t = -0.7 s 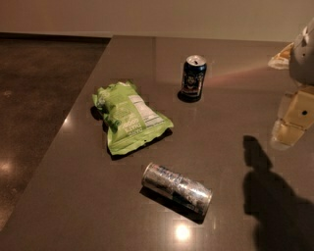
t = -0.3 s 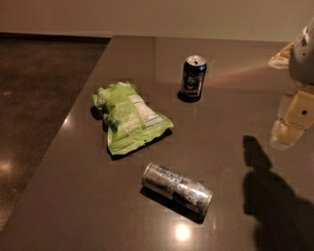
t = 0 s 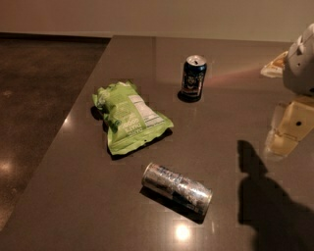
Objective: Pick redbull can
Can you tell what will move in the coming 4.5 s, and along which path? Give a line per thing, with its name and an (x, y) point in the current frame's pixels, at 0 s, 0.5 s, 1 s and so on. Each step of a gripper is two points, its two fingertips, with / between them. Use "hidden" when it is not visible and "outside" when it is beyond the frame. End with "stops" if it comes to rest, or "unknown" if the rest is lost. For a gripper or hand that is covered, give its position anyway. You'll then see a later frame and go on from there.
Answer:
silver Red Bull can: (177, 189) (177, 189) (177, 189) (177, 189) (177, 189) (177, 189) (179, 184) (183, 177) (186, 170) (193, 159)
robot gripper: (272, 157)/(262, 73) (244, 183)/(235, 92) (217, 202)/(213, 110) (195, 216)/(195, 124) (181, 227)/(184, 135) (175, 224)/(183, 157) (176, 214)/(184, 164) (181, 201)/(186, 163) (185, 188)/(188, 163) (192, 176)/(195, 151)

